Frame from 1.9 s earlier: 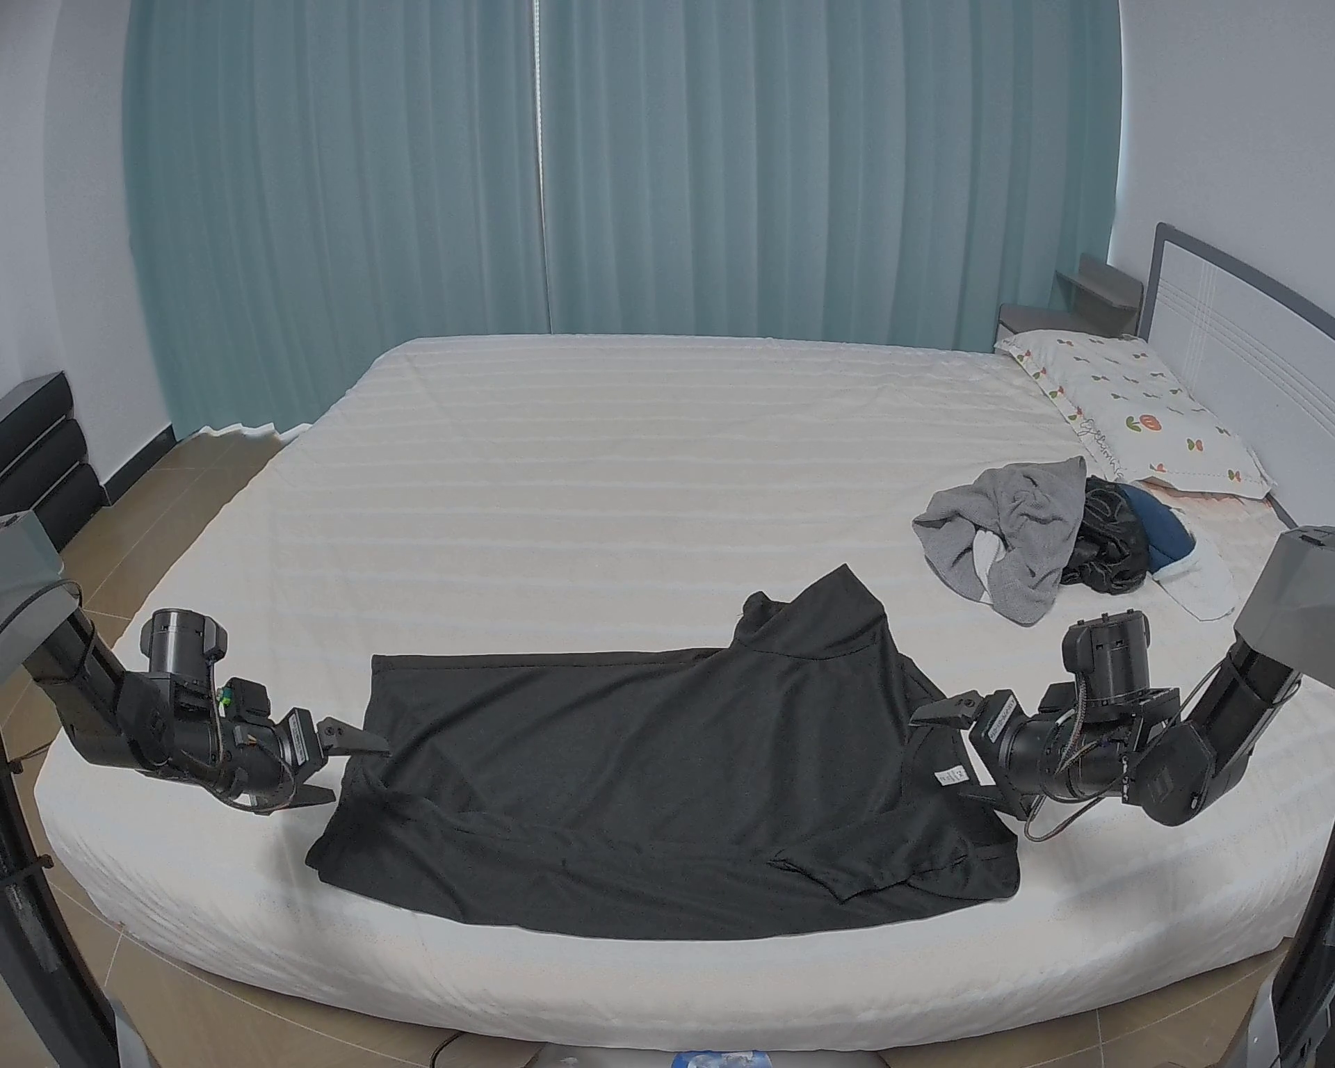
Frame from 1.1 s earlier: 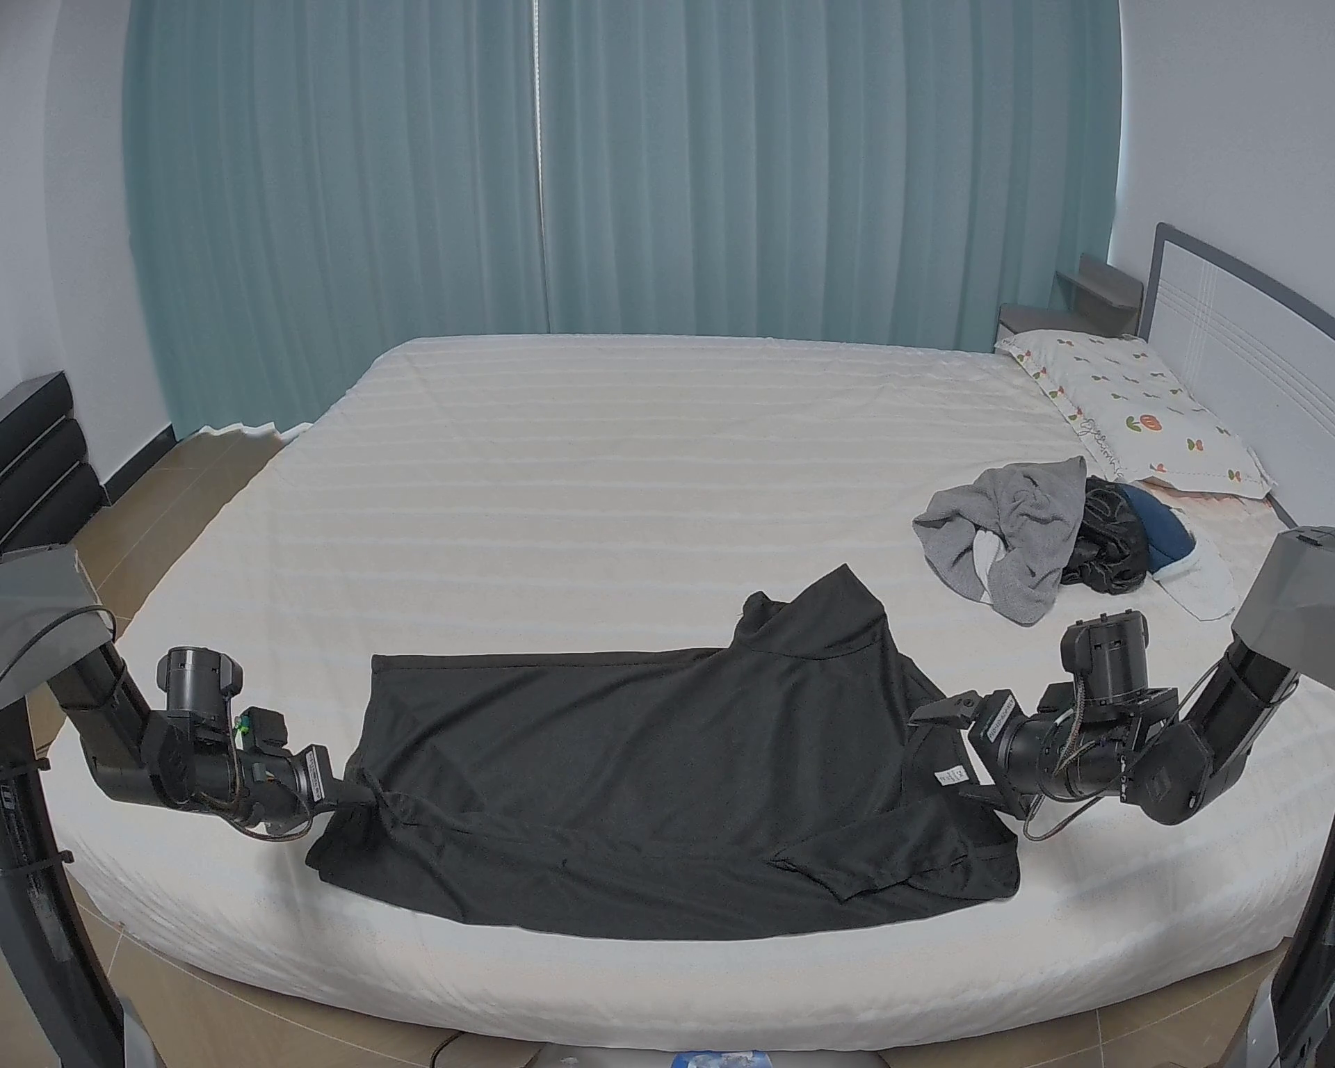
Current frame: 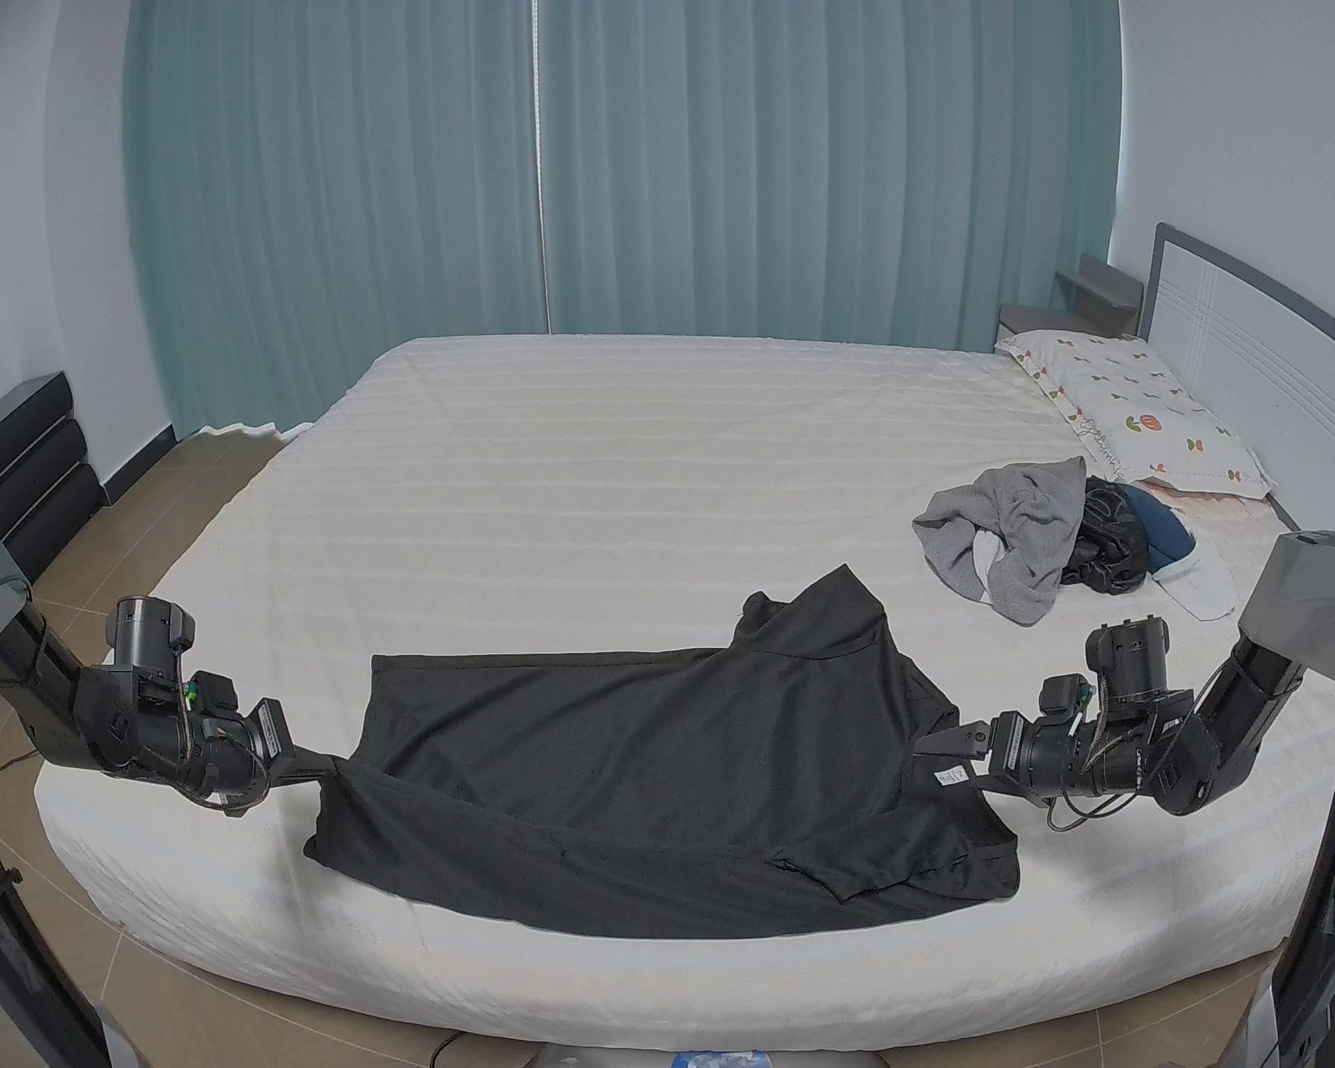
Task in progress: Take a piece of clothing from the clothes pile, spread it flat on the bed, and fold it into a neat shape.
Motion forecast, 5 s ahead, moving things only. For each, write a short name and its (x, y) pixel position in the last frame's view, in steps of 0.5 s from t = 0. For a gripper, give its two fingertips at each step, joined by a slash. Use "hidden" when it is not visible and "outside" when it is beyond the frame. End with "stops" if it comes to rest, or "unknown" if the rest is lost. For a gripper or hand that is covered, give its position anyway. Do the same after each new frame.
robot's left gripper: (329, 772)/(332, 769) (328, 773)/(332, 770) (330, 774)/(333, 771) (325, 780)/(329, 776) (311, 779)/(315, 775) (296, 793)/(300, 789) (296, 811)/(300, 807) (281, 819)/(285, 815) (272, 831)/(276, 827) (282, 791)/(286, 786) (315, 785)/(319, 781)
robot's right gripper: (918, 744)/(971, 776) (903, 767)/(955, 797) (916, 790)/(930, 798) (933, 794)/(936, 795) (980, 781)/(983, 783) (1019, 759)/(1021, 760) (1041, 750)/(1043, 752) (1056, 765)/(1058, 767) (1060, 730)/(1062, 732) (1044, 737)/(1046, 739) (988, 725)/(990, 727)

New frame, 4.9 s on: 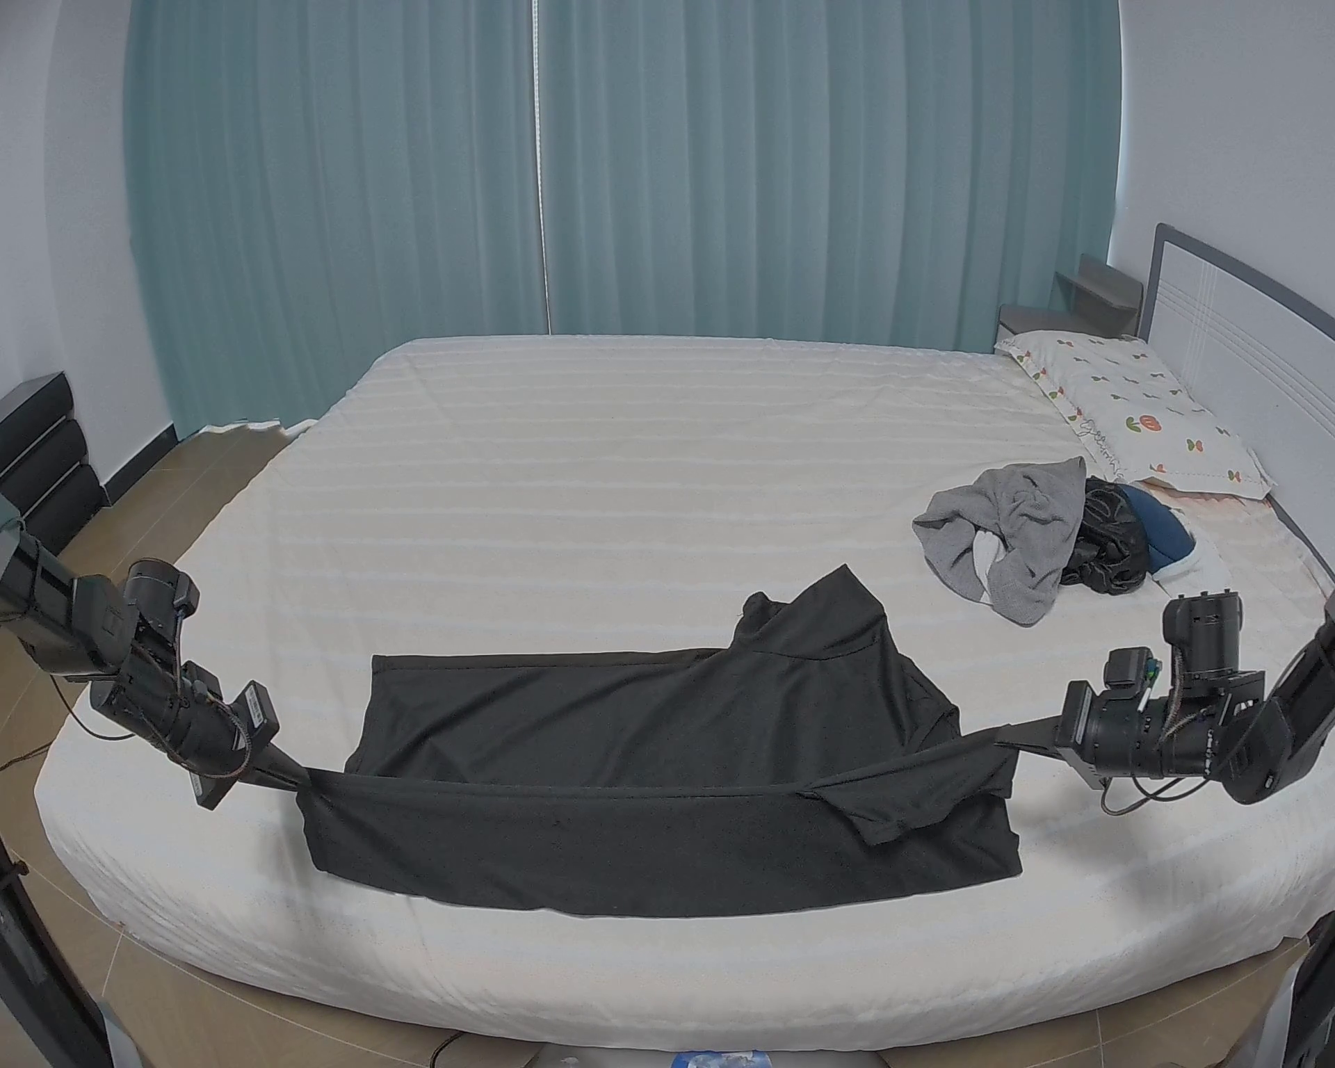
robot's left gripper: (307, 785)/(311, 781) (342, 780)/(347, 776) (331, 793)/(371, 756) (322, 807)/(375, 734) (300, 814)/(345, 736) stops
robot's right gripper: (998, 725)/(1000, 727) (967, 732)/(970, 734) (948, 728)/(967, 745) (917, 696)/(966, 760) (895, 741)/(951, 802) (899, 760)/(937, 799) (924, 768)/(927, 771) (932, 750)/(935, 753) (936, 732)/(940, 736) (952, 738)/(955, 742) (960, 790)/(968, 796)

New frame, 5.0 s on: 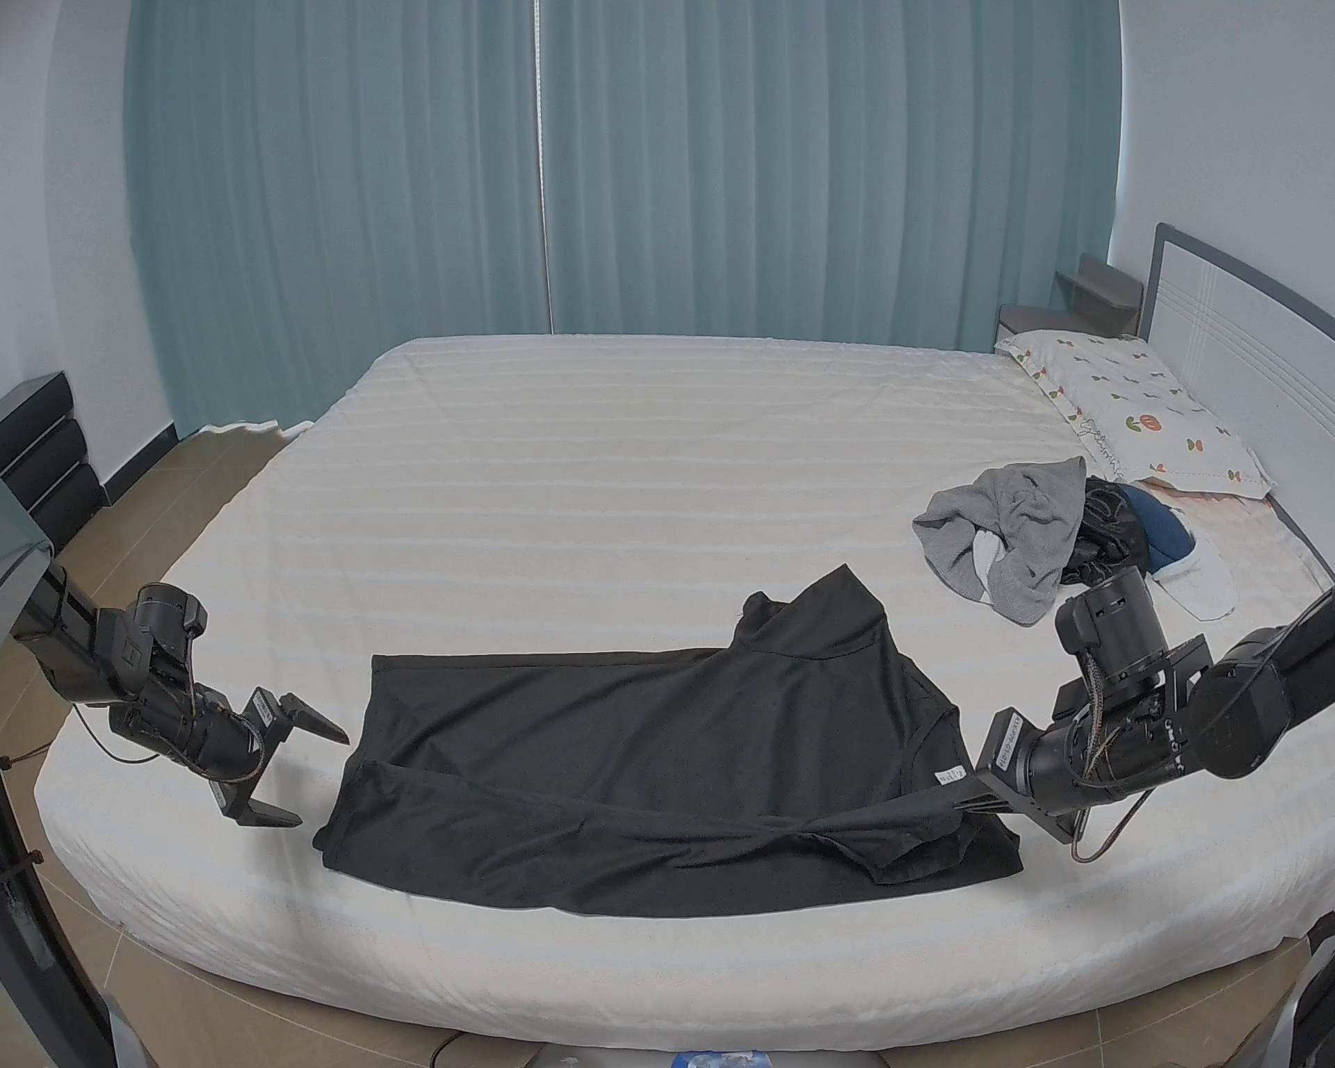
robot's left gripper: (300, 819)/(346, 743) (300, 819)/(346, 743) (299, 807)/(345, 732) (305, 810)/(353, 737) (308, 815)/(356, 742) (307, 815)/(356, 743) (313, 791)/(370, 727) (335, 784)/(396, 729) (375, 770)/(384, 763) (346, 764)/(350, 760) (318, 769)/(321, 766)
robot's right gripper: (960, 790)/(968, 796) (927, 770)/(1006, 816) (912, 743)/(982, 778) (915, 751)/(969, 764) (913, 764)/(960, 773) (941, 782)/(944, 782) (951, 766)/(953, 766) (949, 769)/(952, 769) (950, 769)/(952, 769) (957, 763)/(959, 763) (984, 737)/(986, 738)

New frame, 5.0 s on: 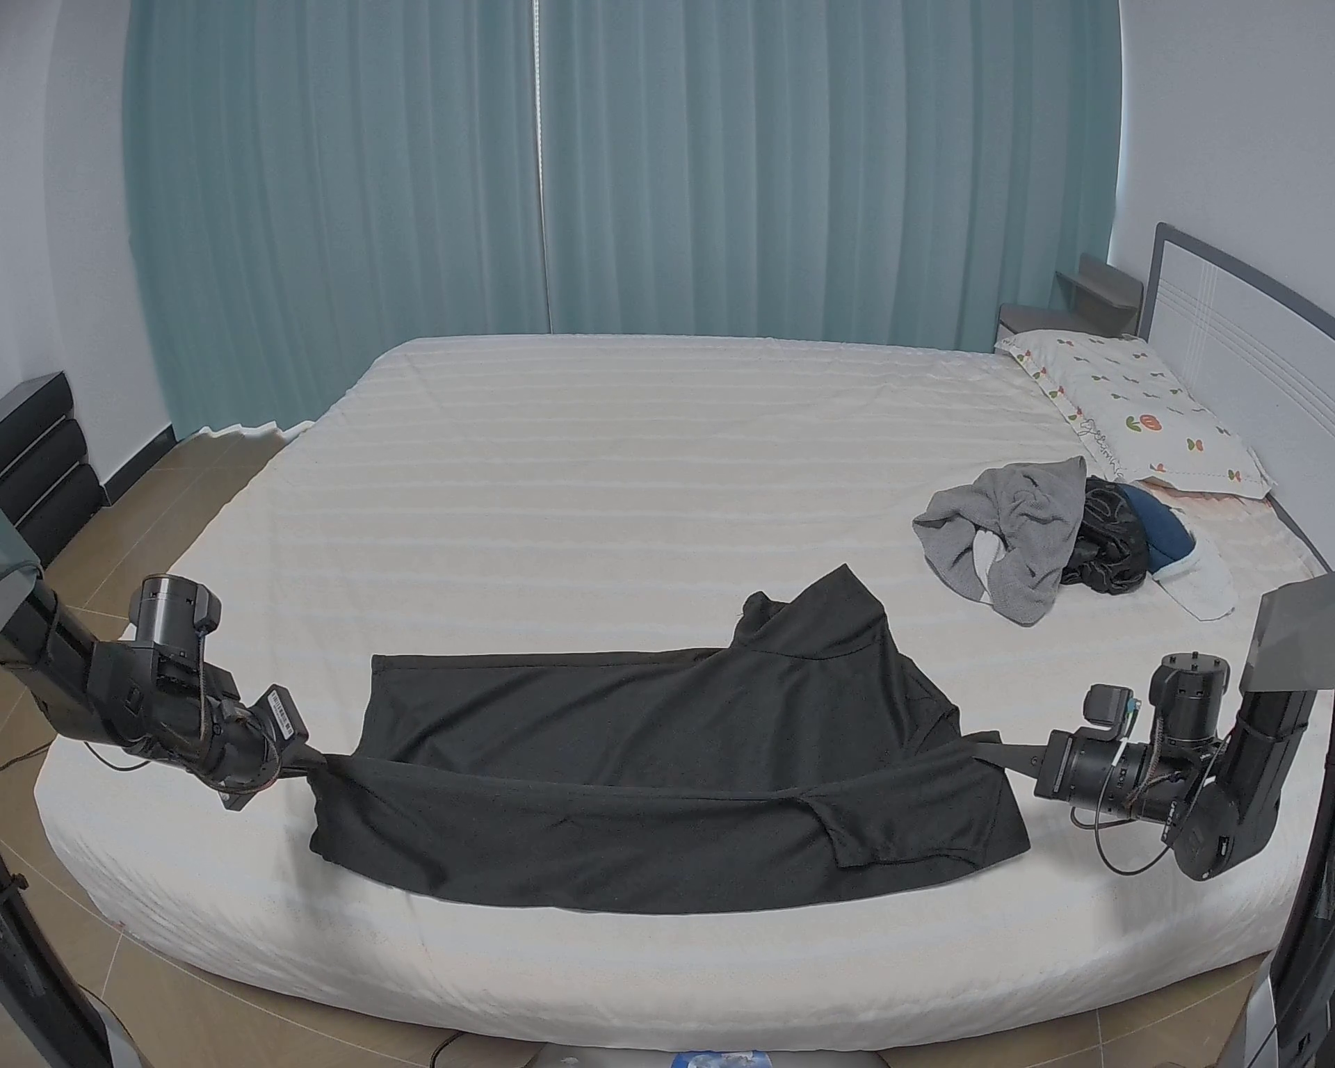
robot's left gripper: (318, 769)/(321, 766) (286, 769)/(289, 765) (280, 814)/(284, 810) (271, 855)/(275, 852) (276, 846)/(279, 843) (304, 806)/(307, 802) (319, 795)/(322, 791) (331, 795)/(335, 792) (314, 821)/(368, 766) (305, 823)/(359, 752) (297, 817)/(342, 739)
robot's right gripper: (984, 737)/(986, 738) (1012, 765)/(1013, 766) (1019, 798)/(1021, 798) (1021, 817)/(1023, 817) (1018, 805)/(1020, 806) (996, 766)/(998, 767) (972, 747)/(975, 748) (962, 748)/(964, 749) (941, 738)/(980, 761) (955, 697)/(980, 746) (958, 699)/(980, 753)

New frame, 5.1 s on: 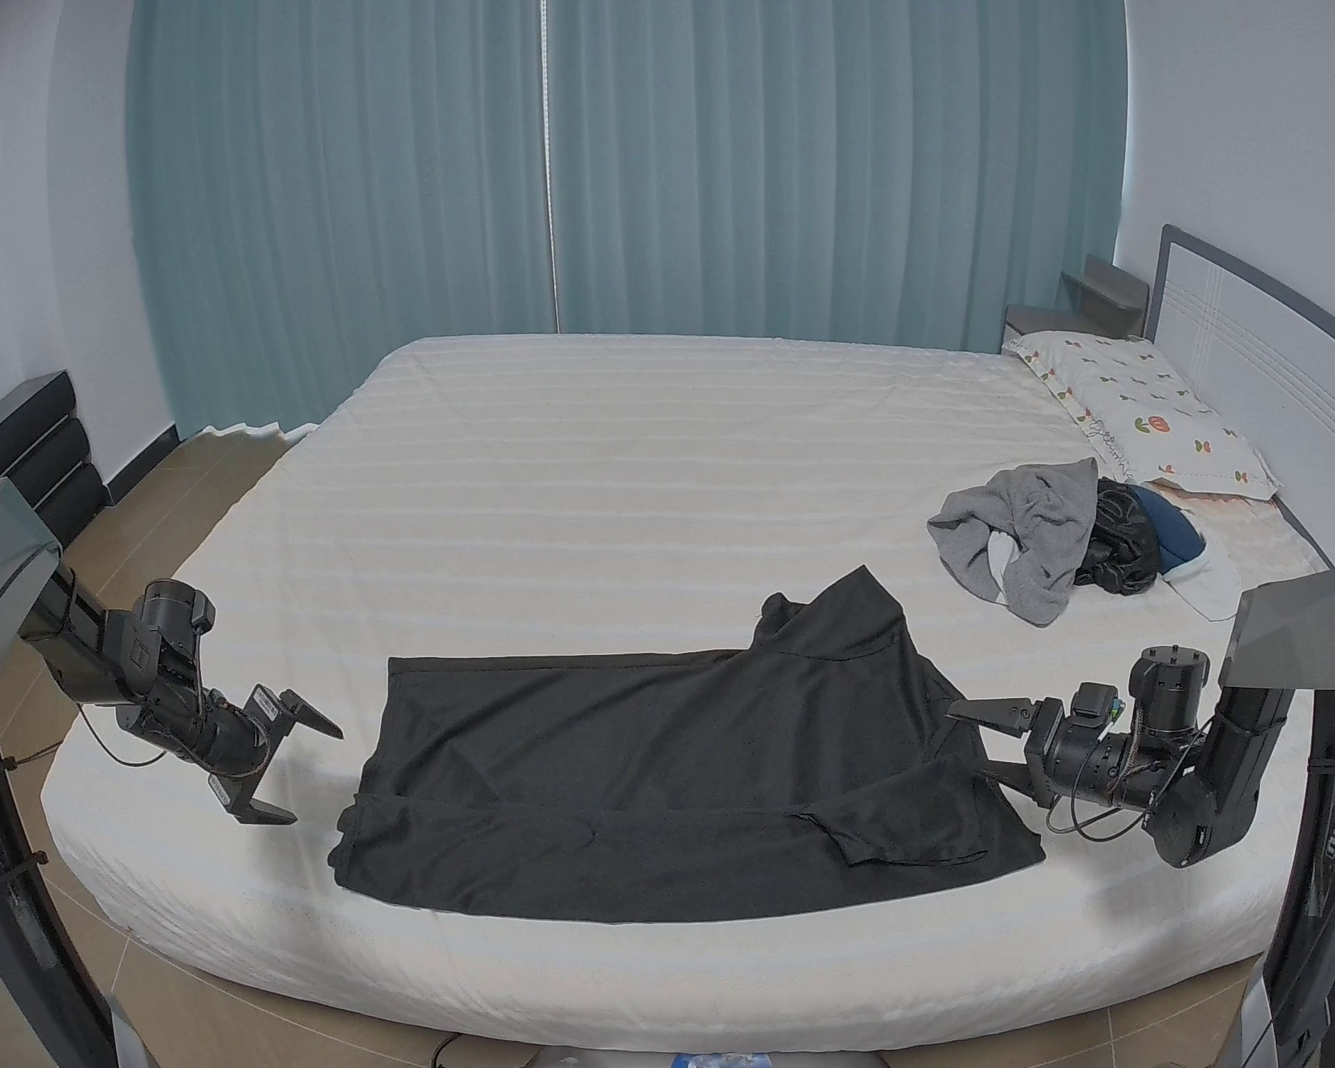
black T-shirt: (697, 774) (703, 778) (686, 779) (674, 784) (674, 784) (674, 784) (671, 783) (665, 779) stops
robot's left gripper: (298, 817)/(343, 738) (312, 814)/(357, 732) (321, 767)/(367, 685) (340, 680)/(382, 602) (361, 665)/(408, 607) (362, 682)/(411, 631) (380, 659)/(383, 656) (360, 636)/(363, 632) (353, 632)/(356, 628) (353, 634)/(355, 630) (342, 622)/(345, 619)
robot's right gripper: (958, 700)/(980, 753) (958, 695)/(980, 749) (955, 686)/(980, 740) (950, 687)/(977, 741) (946, 681)/(978, 735) (942, 676)/(975, 729) (927, 645)/(968, 702) (882, 604)/(941, 640) (851, 587)/(914, 603) (852, 599)/(869, 603) (876, 568)/(879, 570)

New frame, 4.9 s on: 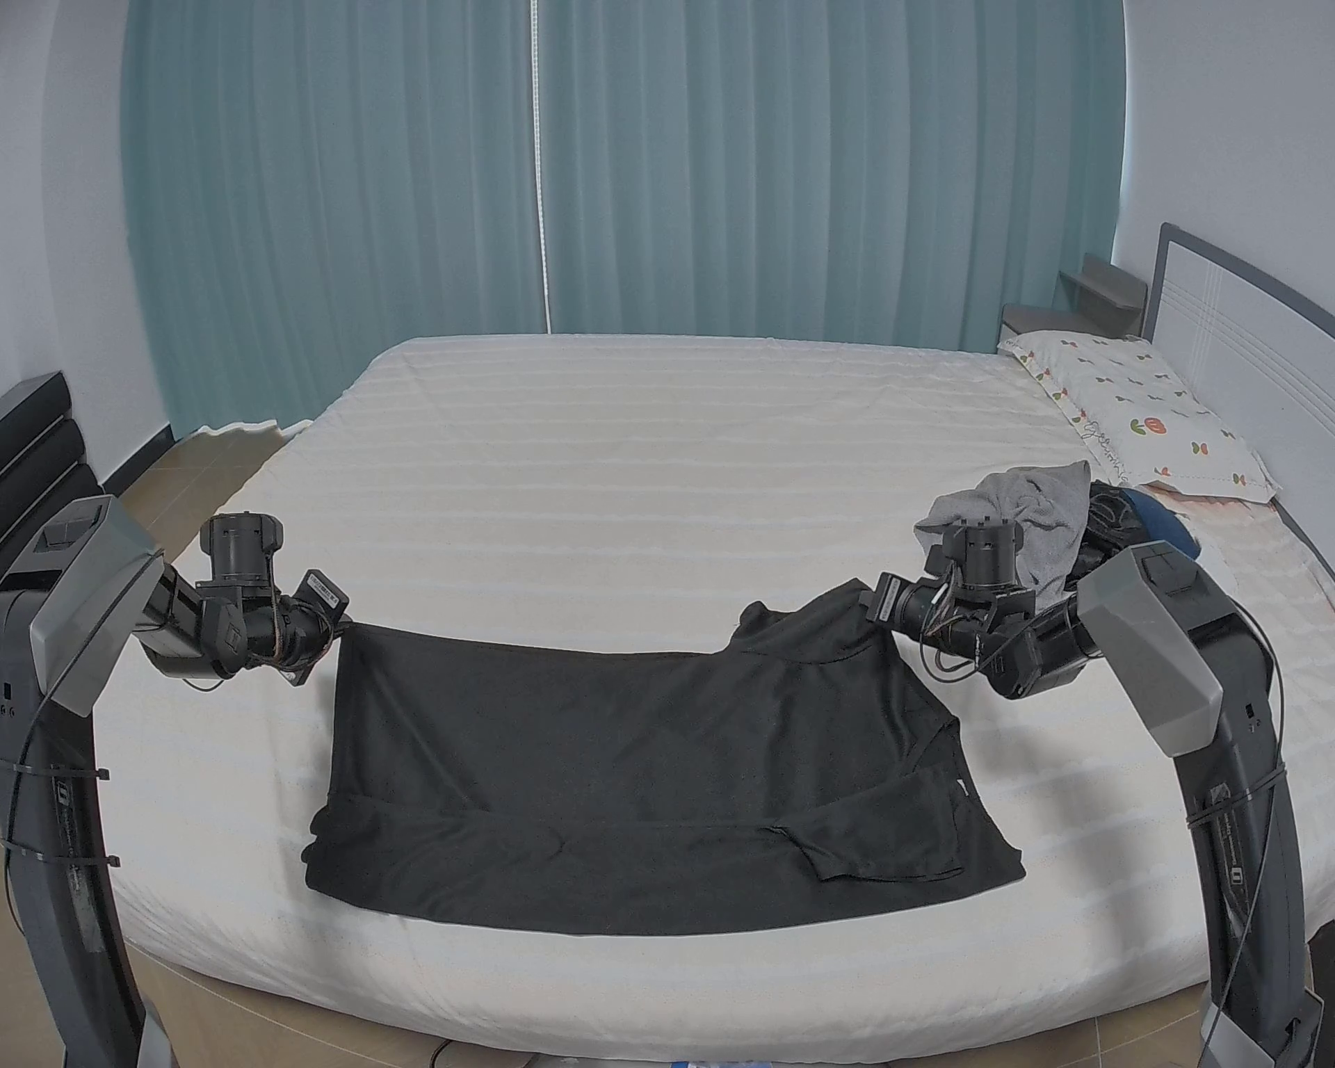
black T-shirt: (657, 776) (657, 777) (657, 777) (657, 778) (657, 778) (657, 778) (655, 759) (655, 747) (655, 749) (657, 759) (659, 768)
robot's left gripper: (345, 626)/(347, 622) (337, 611)/(339, 607) (335, 612)/(338, 608) (341, 623)/(343, 619) (342, 625)/(344, 622) (341, 629)/(343, 625) (333, 613)/(335, 609) (328, 602)/(330, 598) (327, 606)/(329, 603) (315, 631)/(317, 628) (319, 633)/(322, 630)
robot's right gripper: (869, 580)/(872, 581) (888, 546)/(891, 548) (888, 568)/(891, 570) (839, 580)/(896, 615) (836, 615)/(891, 637) (870, 628)/(873, 629) (909, 586)/(913, 588) (919, 580)/(922, 582) (920, 597)/(923, 599) (926, 609)/(929, 611) (919, 614)/(922, 615)

